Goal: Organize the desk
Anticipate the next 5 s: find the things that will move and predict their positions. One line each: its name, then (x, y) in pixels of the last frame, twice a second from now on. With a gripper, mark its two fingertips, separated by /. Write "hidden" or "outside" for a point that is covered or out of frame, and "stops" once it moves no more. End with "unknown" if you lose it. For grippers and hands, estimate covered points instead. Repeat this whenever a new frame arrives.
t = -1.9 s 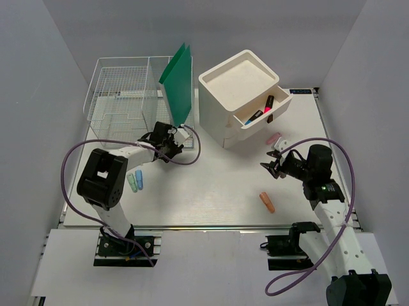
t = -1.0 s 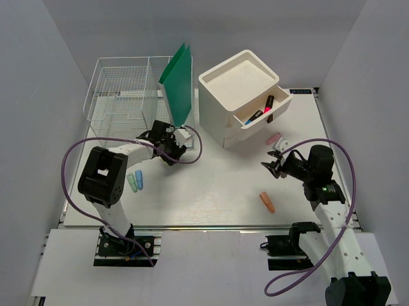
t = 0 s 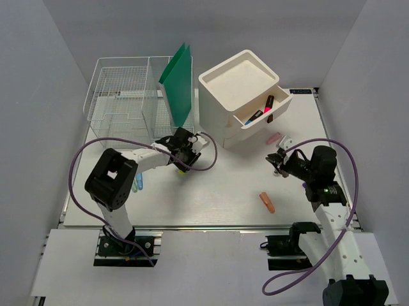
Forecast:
yellow highlighter with black body: (188, 165) (194, 164) (221, 124) (245, 106) (250, 114) (248, 116) stops
robot's left gripper: (184, 165)/(189, 170) (188, 170)/(192, 175) (221, 116)/(226, 122) (246, 106)/(250, 110) (250, 106)/(255, 110) (250, 102)/(253, 104) (196, 144)/(207, 160) (188, 152)/(200, 168) (187, 159)/(199, 175) (185, 160)/(197, 175) (183, 162)/(196, 178)
robot's right gripper: (266, 157)/(267, 155) (275, 149)/(275, 149) (288, 144)/(288, 144) (290, 143)/(290, 143) (291, 142)/(291, 142) (284, 145)/(291, 142) (278, 148)/(290, 132) (308, 174)/(312, 155) (321, 189)/(318, 169) (318, 183)/(313, 164) (316, 181)/(310, 165)

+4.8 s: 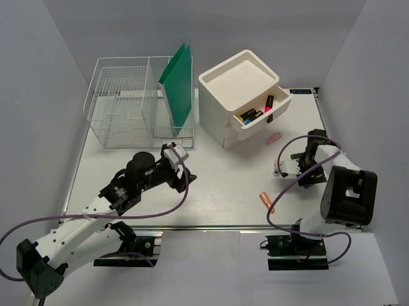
purple highlighter with black body: (313, 180) hidden hidden hidden hidden hidden (252, 114) (252, 114) (252, 114) (252, 114) (251, 110)
robot's left gripper: (184, 160)/(196, 176) (184, 163)/(196, 178) (183, 163)/(196, 178) (181, 163)/(193, 179) (179, 161)/(192, 177) (176, 160)/(190, 176) stops
robot's right gripper: (317, 181)/(312, 163) (316, 182)/(310, 167) (316, 182)/(314, 177) (304, 149)/(304, 143) (282, 112)/(284, 105) (264, 102)/(265, 95) (260, 110)/(261, 96) (258, 106)/(258, 106) (273, 129)/(273, 129) (280, 118)/(280, 118) (276, 109)/(276, 109)

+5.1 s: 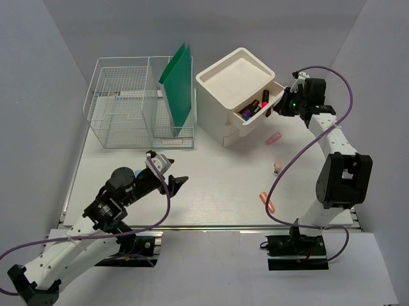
cream drawer with brown tab: (256, 106) (252, 103) (246, 99) (244, 97) (243, 96) (242, 96) (242, 96) (242, 96) (242, 98) (242, 101) (243, 102)
cream drawer with brown tab: hidden (240, 110) (240, 110) (240, 110) (240, 110) (240, 110) (240, 110) (240, 110) (243, 118) (248, 124) (250, 126)
robot's right gripper: (274, 108)/(274, 108) (262, 107)/(262, 107) (258, 102)/(258, 102) (253, 100)/(253, 100) (252, 111)/(257, 110) (248, 120)/(258, 115) (246, 117)/(254, 113) (247, 115)/(248, 114) (252, 123)/(252, 122) (258, 131)/(258, 130) (257, 135)/(265, 130)

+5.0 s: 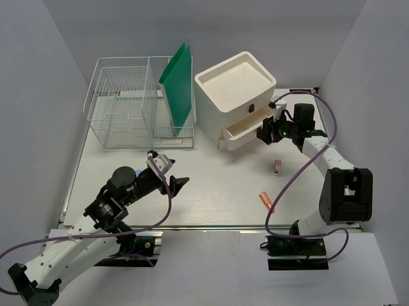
small pink stapler: (277, 168) (277, 168) (277, 168) (277, 168) (279, 167) (278, 140) hidden hidden hidden hidden hidden
robot's right gripper: (257, 135)/(265, 130) (273, 140)/(283, 137) (276, 159)/(288, 157) (274, 168)/(285, 167) (277, 170)/(282, 170) (281, 147)/(286, 144) (272, 124)/(275, 118) (266, 113)/(267, 107) (262, 119)/(262, 112) (261, 122)/(261, 111) (261, 128)/(260, 114)

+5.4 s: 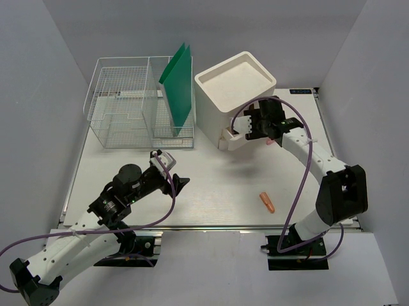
cream drawer with brown tab: (250, 126) (250, 126) (250, 126) (246, 122) (242, 118) stops
robot's right gripper: (260, 127)/(260, 113) (259, 123)/(259, 123) (266, 133)/(266, 133) (260, 124)/(260, 124) (254, 119)/(254, 119) (250, 119)/(250, 119) (250, 134)/(257, 131) (245, 139)/(255, 137) (244, 134)/(252, 134) (244, 135)/(249, 135) (246, 132)/(247, 132)

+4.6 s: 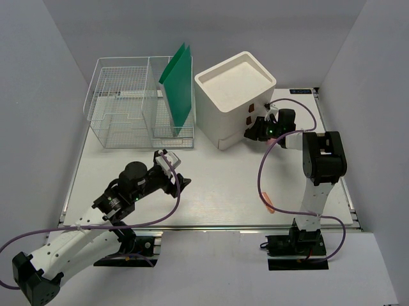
pink translucent tube: (273, 138) (273, 138) hidden hidden hidden (273, 138) (273, 138) (273, 138) (273, 140) (272, 143) (270, 149)
cream drawer with brown tab: (239, 128) (239, 128) (241, 130) (246, 135) stops
robot's right gripper: (244, 134)/(249, 134) (246, 133)/(246, 133) (251, 136)/(251, 136) (256, 142)/(256, 142) (258, 146)/(265, 145) (279, 126)/(289, 123) (287, 129)/(288, 129) (284, 129)/(285, 129) (280, 128)/(281, 128) (278, 136)/(279, 137) (276, 150)/(282, 150)

